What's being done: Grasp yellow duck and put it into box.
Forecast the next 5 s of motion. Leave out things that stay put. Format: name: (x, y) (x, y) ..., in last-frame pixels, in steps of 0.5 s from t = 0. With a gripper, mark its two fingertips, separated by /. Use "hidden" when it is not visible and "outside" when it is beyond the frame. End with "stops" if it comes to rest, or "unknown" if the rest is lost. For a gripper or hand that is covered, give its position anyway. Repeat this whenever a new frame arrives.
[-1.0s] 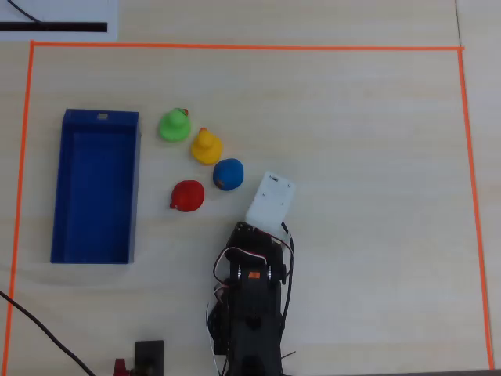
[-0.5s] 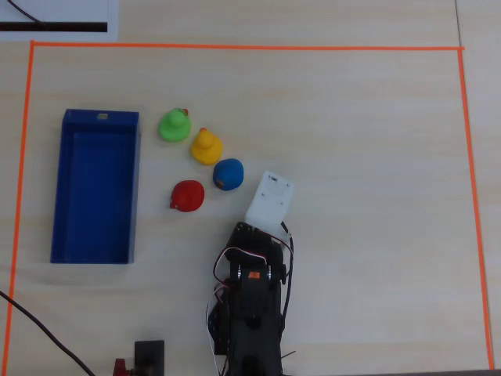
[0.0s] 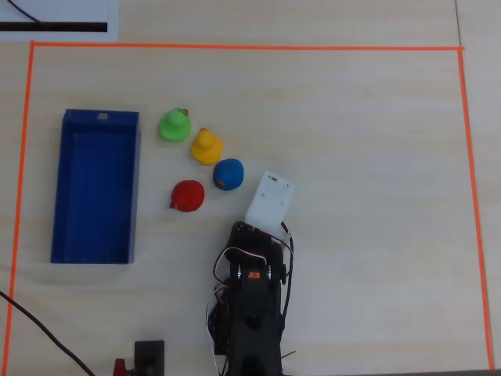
yellow rubber duck: (207, 146) (207, 146) (207, 146) (207, 146) (207, 146) (207, 146) (207, 146) (230, 130) hidden hidden hidden
gripper: (252, 232)/(246, 229) (252, 232)/(244, 228) (253, 232)/(244, 228) (261, 223)/(227, 206) (238, 147)/(194, 129) (230, 149)/(188, 137) (224, 156)/(184, 146) (237, 131)/(230, 127) (169, 208)/(162, 206) (100, 198)/(92, 197) (126, 179)/(76, 170)

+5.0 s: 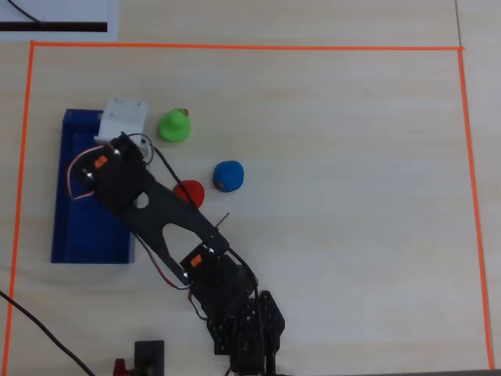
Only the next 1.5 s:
gripper: (126, 179)/(76, 170) (240, 169)/(209, 156) (254, 233)/(246, 230) (254, 233)/(238, 226)

